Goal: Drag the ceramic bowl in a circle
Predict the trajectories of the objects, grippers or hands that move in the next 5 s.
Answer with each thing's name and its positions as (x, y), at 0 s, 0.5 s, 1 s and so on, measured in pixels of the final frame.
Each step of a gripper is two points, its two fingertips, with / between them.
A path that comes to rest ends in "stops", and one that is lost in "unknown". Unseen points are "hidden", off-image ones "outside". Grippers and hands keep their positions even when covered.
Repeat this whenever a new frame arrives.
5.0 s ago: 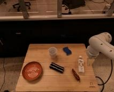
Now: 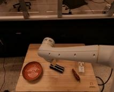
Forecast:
robot's right gripper: (54, 66)/(44, 58) (52, 66)/(41, 59) (50, 67)/(39, 60) (54, 65)/(42, 60) (50, 66)/(38, 62) (49, 68)/(36, 65) (47, 69)/(35, 67) (47, 71)/(34, 69) (46, 71)/(33, 70) (46, 72)/(33, 71) (46, 72)/(33, 71)

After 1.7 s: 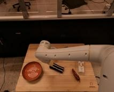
robot's right gripper: (51, 66)/(40, 61) (50, 67)/(38, 63) (48, 68)/(36, 65) (47, 70)/(35, 68) (47, 71)/(34, 69) (46, 71)/(34, 71) (46, 72)/(33, 71) (45, 73)/(33, 71) (45, 73)/(33, 71) (45, 73)/(34, 71) (43, 72)/(36, 72)

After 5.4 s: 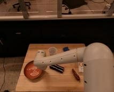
red-brown ceramic bowl: (34, 70) (36, 68) (38, 67) (39, 68) (40, 69) (40, 70) stops
robot's right gripper: (43, 71)/(41, 71) (44, 70)/(43, 70) (46, 69)/(44, 69) (48, 70)/(47, 69) (48, 71)/(48, 71) (48, 72)/(48, 71) stops

